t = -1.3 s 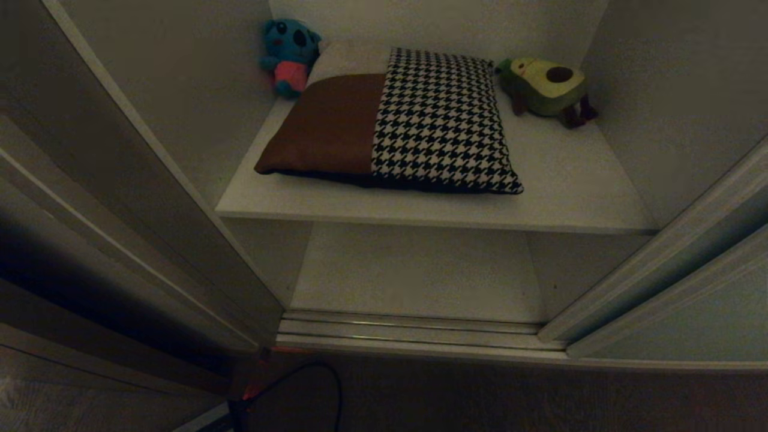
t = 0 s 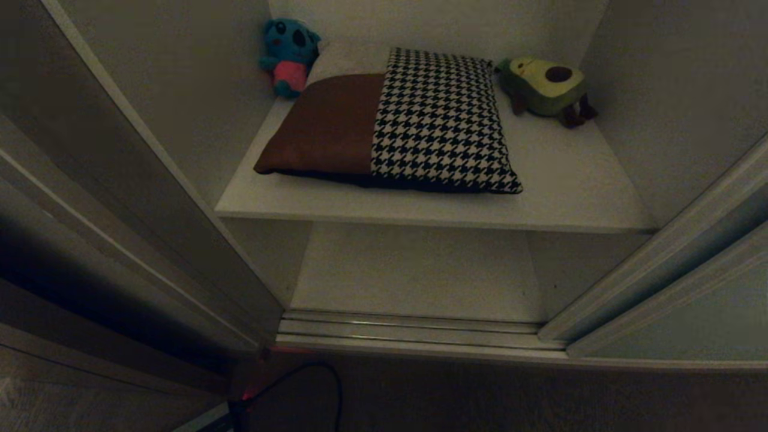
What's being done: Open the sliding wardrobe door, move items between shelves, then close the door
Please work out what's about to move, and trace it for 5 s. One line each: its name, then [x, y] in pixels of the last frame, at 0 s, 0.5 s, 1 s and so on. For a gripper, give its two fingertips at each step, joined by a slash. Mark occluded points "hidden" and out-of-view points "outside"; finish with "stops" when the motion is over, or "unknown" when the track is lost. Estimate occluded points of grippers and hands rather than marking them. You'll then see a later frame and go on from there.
frosted green sliding wardrobe door: [702, 316] [700, 312] [699, 308] [697, 304] [692, 292] [686, 280] [680, 267] [669, 242] [659, 224] [655, 217] [650, 212]
robot's right gripper: outside outside outside outside outside outside outside [759, 110]/[760, 109] [740, 110]/[741, 109] [714, 82]/[715, 82] [696, 66]/[697, 66]

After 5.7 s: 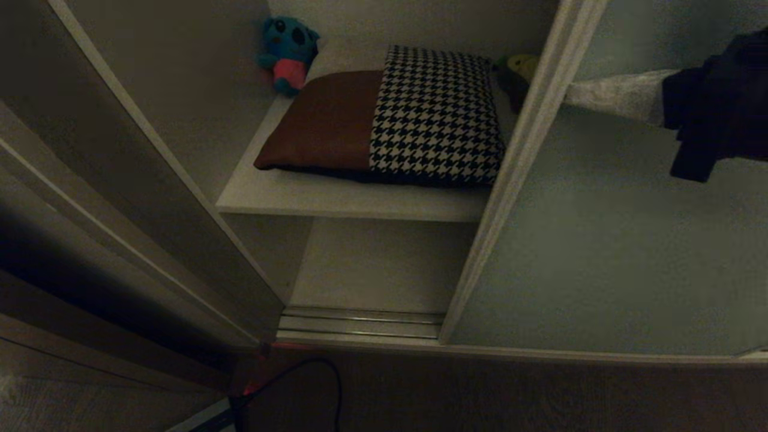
frosted green sliding wardrobe door: [624, 191] [582, 180] [538, 171] [500, 164] [477, 161] [459, 158] [448, 157] stops
robot's right gripper: [584, 47]/[586, 46] [516, 34]/[517, 34] [673, 180]/[675, 179] outside outside outside outside outside outside outside outside

